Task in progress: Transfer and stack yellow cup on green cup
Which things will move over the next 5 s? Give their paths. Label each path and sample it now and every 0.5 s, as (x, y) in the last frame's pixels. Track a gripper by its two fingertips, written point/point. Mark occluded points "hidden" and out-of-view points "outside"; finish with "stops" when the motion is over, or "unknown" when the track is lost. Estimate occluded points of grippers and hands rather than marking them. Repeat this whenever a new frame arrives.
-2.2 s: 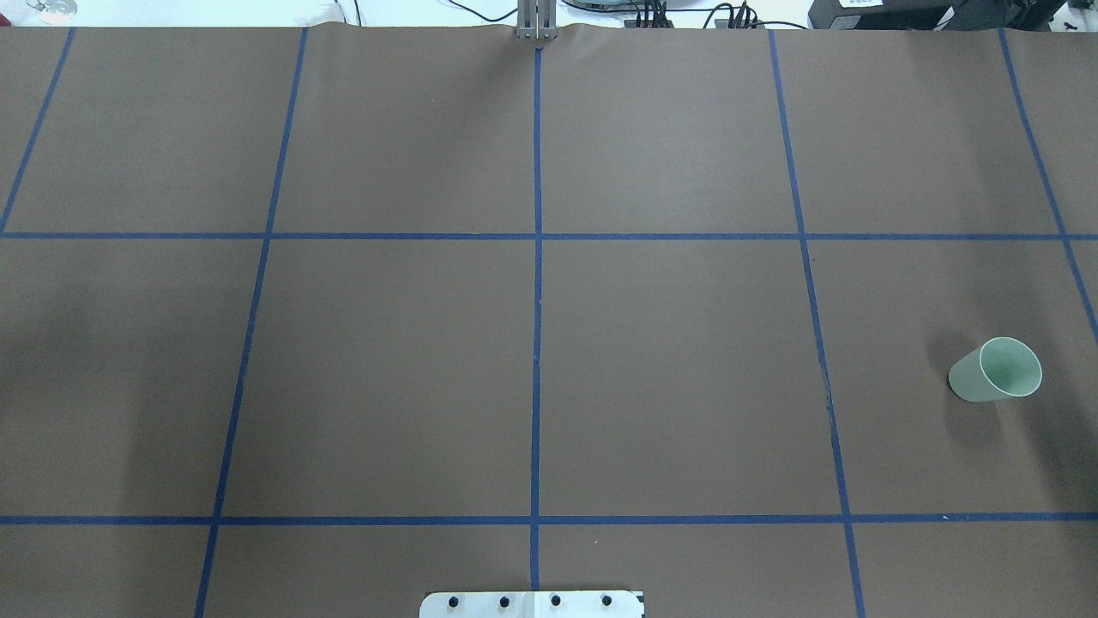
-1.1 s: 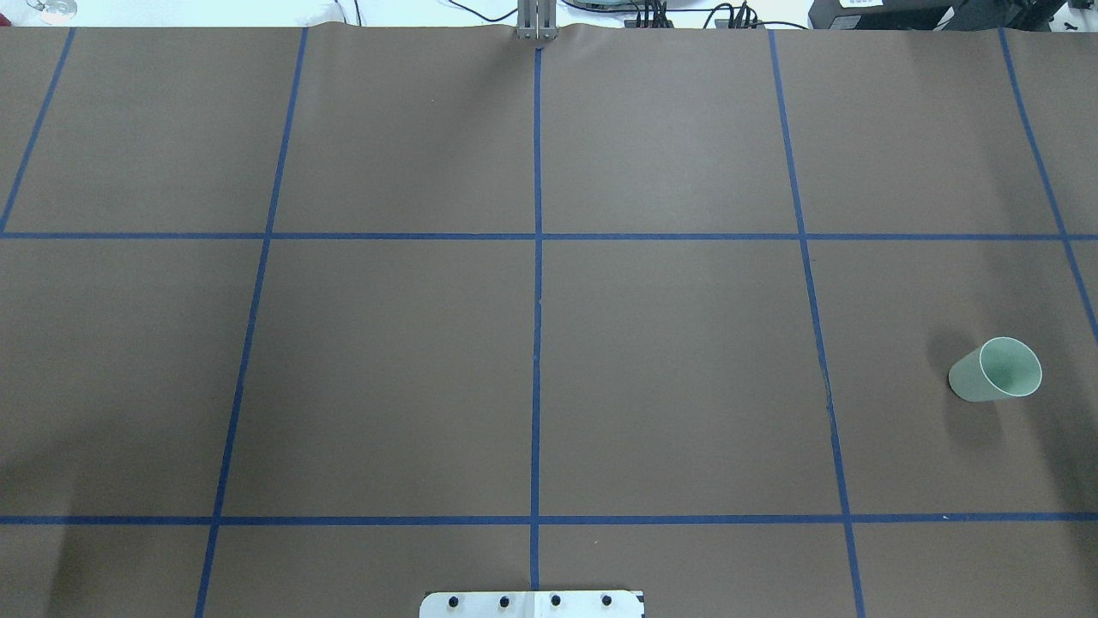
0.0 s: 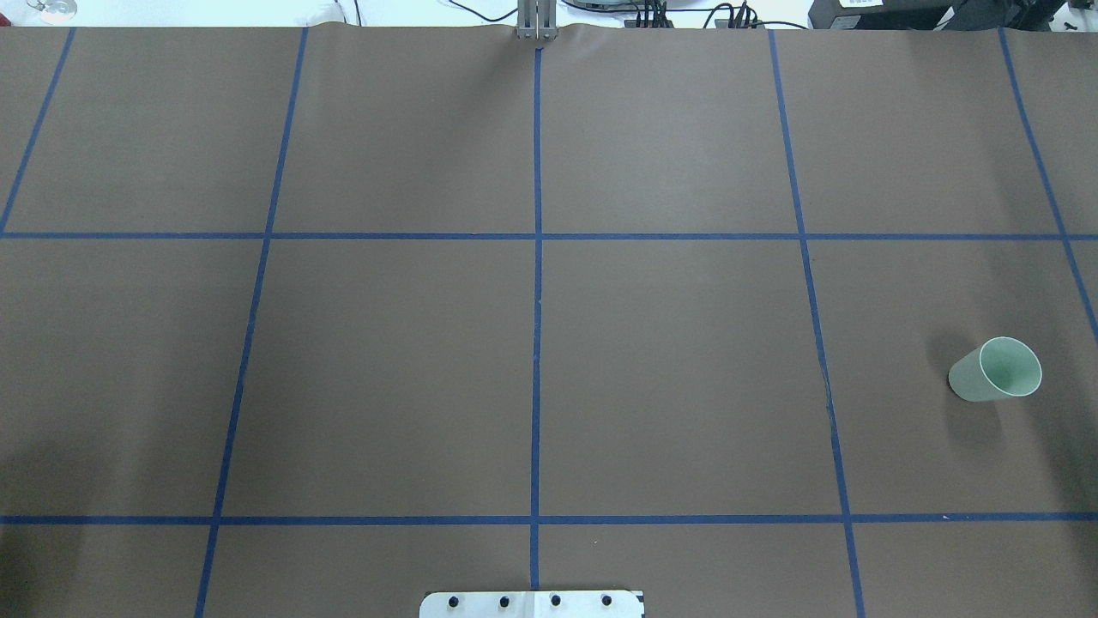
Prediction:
yellow cup: hidden hidden hidden hidden hidden hidden (123, 136) (380, 117) (456, 145) (516, 171) (591, 185)
robot's left gripper: outside outside outside outside outside outside (136, 150)/(178, 137) (376, 127)/(417, 140) (451, 156)/(488, 176) (499, 179)/(537, 202) (592, 187)/(628, 217)
robot's right gripper: outside outside outside outside outside outside outside (1091, 243)/outside (1079, 228)/outside (1008, 181)/(1060, 176) (834, 173)/(890, 177)

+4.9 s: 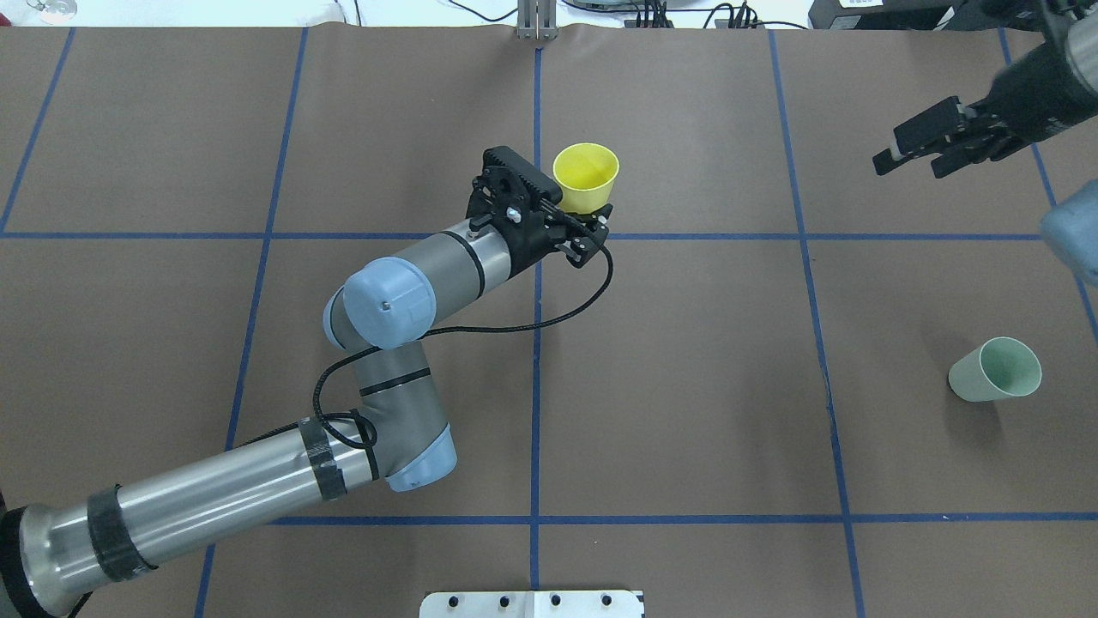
yellow cup: (585, 179) (607, 204) (596, 235) (588, 289) (605, 314) (612, 315) (625, 309) (628, 307) (629, 305) (637, 300) (645, 291)
robot's left gripper: (572, 182)/(609, 210) (613, 203)/(647, 237) (574, 232)/(608, 271) (583, 273)/(619, 321) (601, 294)/(631, 336) (611, 295)/(639, 334) (622, 288)/(652, 329) (624, 285)/(655, 326) (631, 281)/(662, 323) (635, 277)/(666, 319) (624, 265)/(661, 314)
robot's right gripper: (878, 168)/(933, 171) (712, 207)/(772, 209) (651, 240)/(714, 240) (627, 252)/(691, 253) (625, 261)/(688, 261) (624, 270)/(687, 269) (629, 285)/(692, 281) (636, 290)/(691, 285) (637, 300)/(691, 295) (639, 308)/(679, 304) (659, 310)/(672, 309)

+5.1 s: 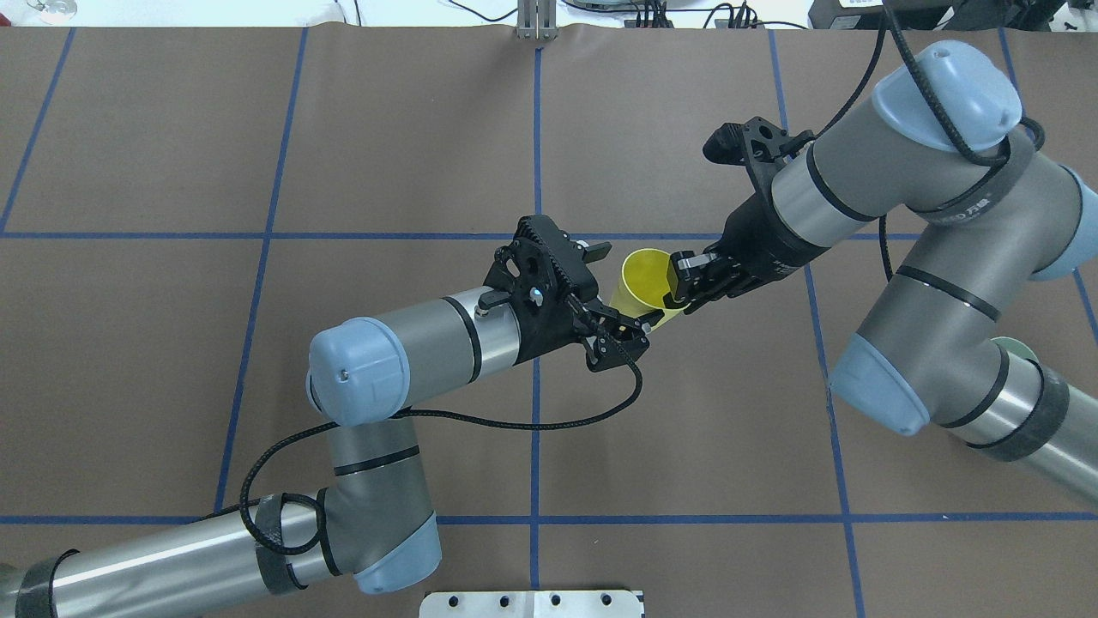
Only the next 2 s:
yellow cup: (647, 288) (677, 291) (697, 279) (714, 288) (725, 292)
robot's left gripper: (616, 253)/(661, 312) (593, 250)/(640, 313) (558, 247)/(605, 311) (523, 230)/(575, 287) (411, 213)/(469, 246)
robot's right gripper: (671, 307)/(683, 306) (778, 246)/(778, 246) (867, 209)/(867, 209) (882, 213)/(883, 213) (917, 192)/(962, 201)

